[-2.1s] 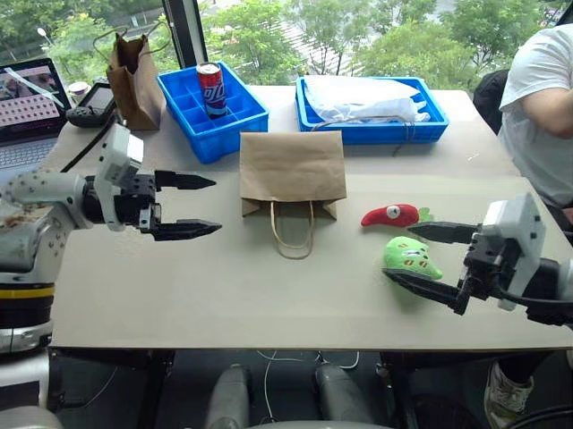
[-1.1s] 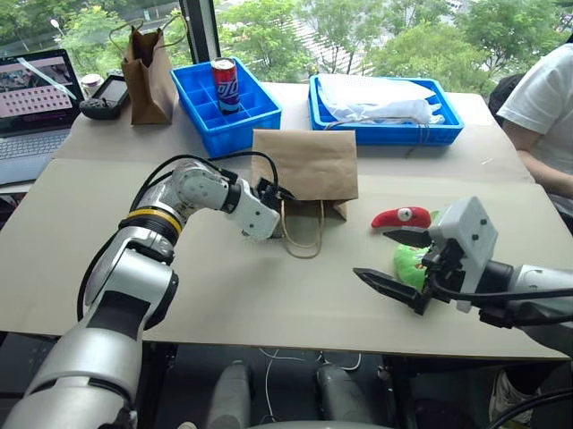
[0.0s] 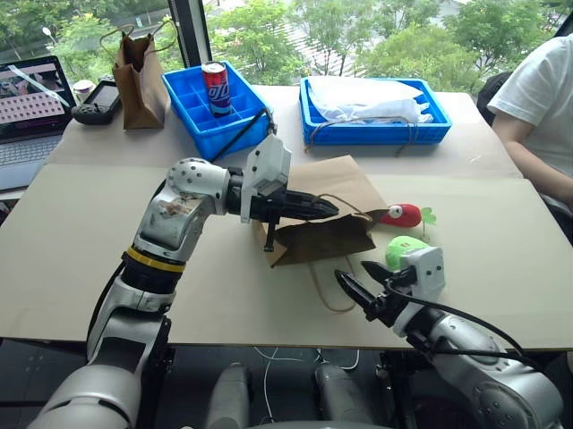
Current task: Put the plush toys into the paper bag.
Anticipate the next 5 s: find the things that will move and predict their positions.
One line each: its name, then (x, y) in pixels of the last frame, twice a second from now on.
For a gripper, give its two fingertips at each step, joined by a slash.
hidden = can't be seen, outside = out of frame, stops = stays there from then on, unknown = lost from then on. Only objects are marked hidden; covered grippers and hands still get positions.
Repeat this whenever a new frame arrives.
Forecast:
brown paper bag: (321, 213) (322, 214) (316, 211) (323, 203) (324, 203) (323, 202) (321, 201) (321, 202) (327, 206) (320, 202) (327, 201)
green plush toy: (412, 261) (414, 262) (414, 262) (414, 263) (415, 262) (419, 259) (357, 227) (322, 214) (329, 203) (315, 197) (321, 198)
red chili plush toy: (400, 215) (402, 216) (403, 217) (404, 217) (404, 217) (403, 216) (401, 215) (406, 217) (408, 219) (408, 214) (440, 213)
left gripper: (338, 213)/(338, 209) (342, 208)/(341, 205) (313, 164)/(312, 161) (334, 166)/(332, 163) (332, 178)/(330, 175) (336, 176)/(334, 173) (351, 153)/(348, 149) (348, 151)/(346, 148) (338, 155)/(335, 151) (331, 159)/(328, 157) (324, 160)/(322, 157)
right gripper: (335, 270)/(361, 262) (323, 244)/(328, 242) (323, 248)/(328, 246) (342, 240)/(355, 234) (409, 252)/(434, 241) (417, 266)/(424, 262) (358, 234)/(364, 231) (319, 219)/(324, 215) (374, 221)/(407, 201) (402, 213)/(430, 202) (436, 216)/(441, 213)

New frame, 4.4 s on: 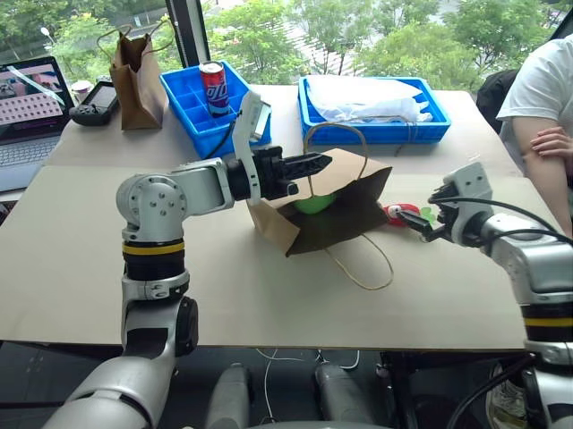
brown paper bag: (319, 202) (325, 201) (324, 204) (325, 204) (327, 204) (328, 205) (329, 204) (324, 204) (301, 194) (301, 191) (297, 188)
red chili plush toy: (401, 214) (433, 213) (403, 208) (341, 212) (319, 214) (317, 217) (315, 215) hidden hidden hidden hidden
left gripper: (332, 159)/(329, 156) (325, 160)/(324, 157) (340, 163)/(337, 159) (343, 161)/(341, 158) (342, 158)/(340, 155) (343, 156)/(340, 153) (340, 155)/(338, 151) (316, 112)/(313, 109) (315, 145)/(312, 141) (249, 123)/(231, 110) (234, 173)/(218, 148)
right gripper: (396, 213)/(428, 200) (429, 216)/(438, 211) (397, 212)/(401, 208) (337, 215)/(342, 211) (326, 233)/(336, 228) (339, 263)/(356, 257) (347, 255)/(352, 253) (363, 122)/(366, 118) (346, 151)/(349, 147) (360, 176)/(372, 170) (328, 212)/(343, 201)

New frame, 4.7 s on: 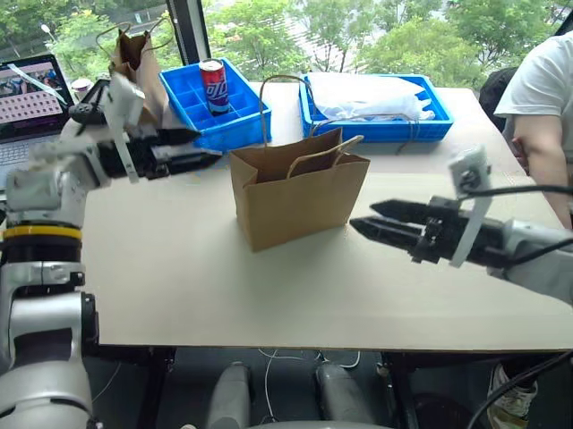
brown paper bag: (296, 190) (297, 187) (299, 184) (303, 186) (297, 186) (283, 185) (275, 185) (280, 189) (312, 195) (322, 219) (333, 248)
left gripper: (223, 156)/(201, 134) (242, 184)/(228, 157) (250, 199)/(242, 170) (231, 169)/(218, 149) (254, 177)/(246, 156) (249, 195)/(240, 174) (247, 207)/(246, 183) (266, 218)/(260, 194) (269, 196)/(269, 193) (276, 207)/(275, 204) (284, 222)/(283, 218)
right gripper: (349, 221)/(370, 206) (314, 207)/(325, 199) (285, 196)/(289, 194) (281, 198)/(285, 196) (286, 197)/(289, 195) (286, 196)/(290, 193) (279, 195)/(283, 192) (269, 196)/(273, 193) (269, 196)/(273, 193) (330, 232)/(333, 229) (405, 278)/(407, 274)

